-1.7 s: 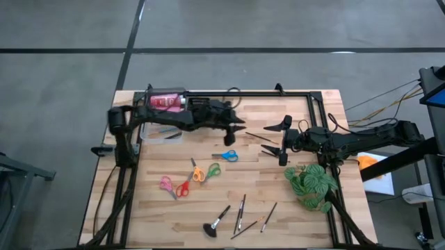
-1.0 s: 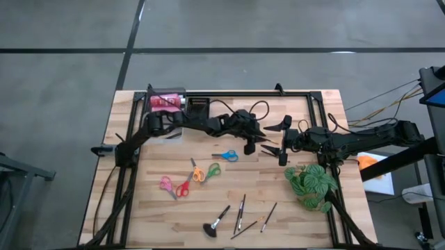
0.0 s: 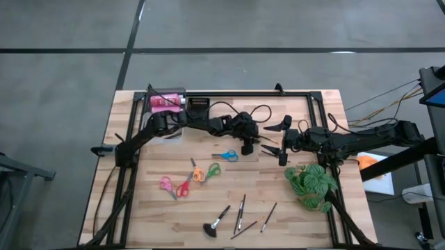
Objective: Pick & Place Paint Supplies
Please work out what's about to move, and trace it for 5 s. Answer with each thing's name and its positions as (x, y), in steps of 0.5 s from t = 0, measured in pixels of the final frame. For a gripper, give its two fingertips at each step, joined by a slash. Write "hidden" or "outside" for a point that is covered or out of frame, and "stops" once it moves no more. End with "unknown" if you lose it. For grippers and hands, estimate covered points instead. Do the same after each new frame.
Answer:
thin paintbrush with light bristles: (262, 138) (262, 138) (262, 138) (262, 138) (261, 137) (260, 137) (260, 139) (259, 141) (256, 141) (247, 135) (218, 127)
robot's left gripper: (260, 138)/(260, 142) (260, 139)/(260, 143) (261, 132)/(261, 137) (257, 133)/(258, 137) (256, 137)/(256, 141) (256, 141)/(256, 141) (256, 141)/(256, 141) (255, 141)/(255, 141) (251, 141)/(251, 141) (242, 134)/(242, 134) (216, 127)/(216, 127)

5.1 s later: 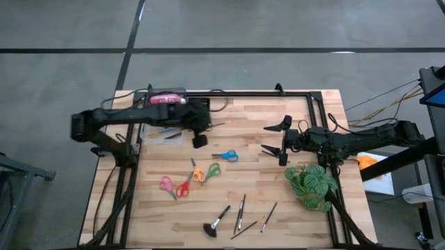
thin paintbrush with light bristles: (213, 126) (188, 124) (175, 118) (173, 120) (175, 119) (173, 121) (170, 123) stops
robot's left gripper: (208, 126)/(208, 126) (180, 127)/(180, 127) (169, 123)/(169, 123) (164, 127)/(164, 127) (168, 124)/(168, 124) (158, 127)/(158, 127) (159, 128)/(159, 128) (159, 131)/(159, 131) (159, 130)/(159, 131) (159, 128)/(159, 133) (161, 123)/(161, 128)

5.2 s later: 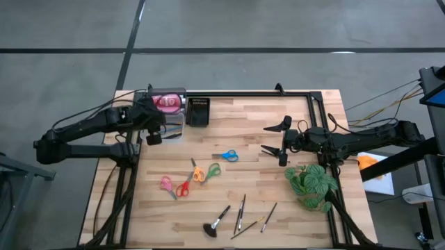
robot's left gripper: (163, 117)/(164, 122) (180, 109)/(181, 113) (189, 115)/(190, 119) (193, 124)/(193, 128) (202, 149)/(203, 153) (209, 179)/(212, 189) (216, 194)/(219, 204) (223, 202)/(227, 213) (222, 204)/(226, 214) (220, 200)/(225, 209) (220, 200)/(223, 207)

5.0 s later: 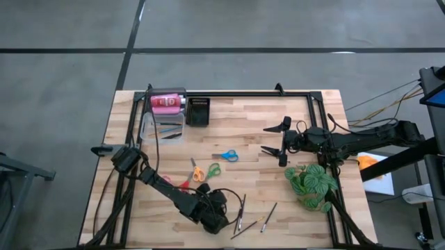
robot's left gripper: (220, 200)/(223, 207) (221, 203)/(222, 204) (221, 203)/(222, 204) (220, 204)/(221, 205) (213, 196)/(213, 198) (199, 175)/(199, 176) (189, 145)/(190, 146) (179, 125)/(179, 126) (173, 122)/(174, 123) (174, 125)/(174, 126) (175, 125)/(176, 128)

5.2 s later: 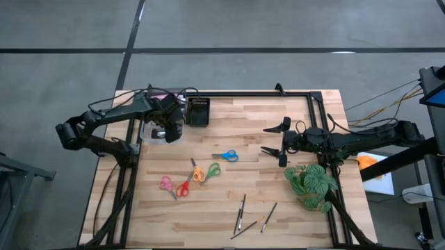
thin black paintbrush: (238, 217) (238, 217) (238, 217) (238, 217) (238, 217) (238, 217) hidden hidden hidden hidden (224, 222)
robot's left gripper: (174, 124)/(176, 129) (174, 123)/(176, 129) (181, 118)/(184, 123) (190, 136)/(194, 141) (202, 162)/(206, 168) (221, 185)/(225, 190) (233, 194)/(238, 200) (236, 201)/(241, 206) (244, 211)/(247, 218) (242, 214)/(245, 220) (231, 200)/(236, 205)

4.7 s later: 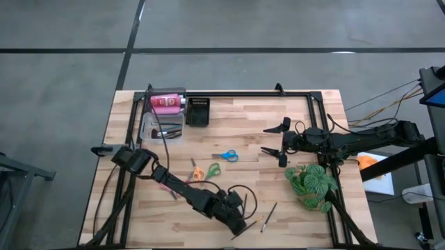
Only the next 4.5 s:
thin black paintbrush: hidden (224, 222) (223, 222) (223, 222) (223, 222) (224, 222) (228, 215) (229, 211) (229, 208) (221, 192)
robot's left gripper: (239, 210)/(242, 216) (224, 201)/(227, 208) (219, 216)/(214, 223) (225, 212)/(221, 219) (222, 211)/(218, 217) (222, 210)/(220, 213) (222, 208)/(222, 208) (222, 207)/(222, 207) (222, 205)/(222, 205) (214, 191)/(214, 192)

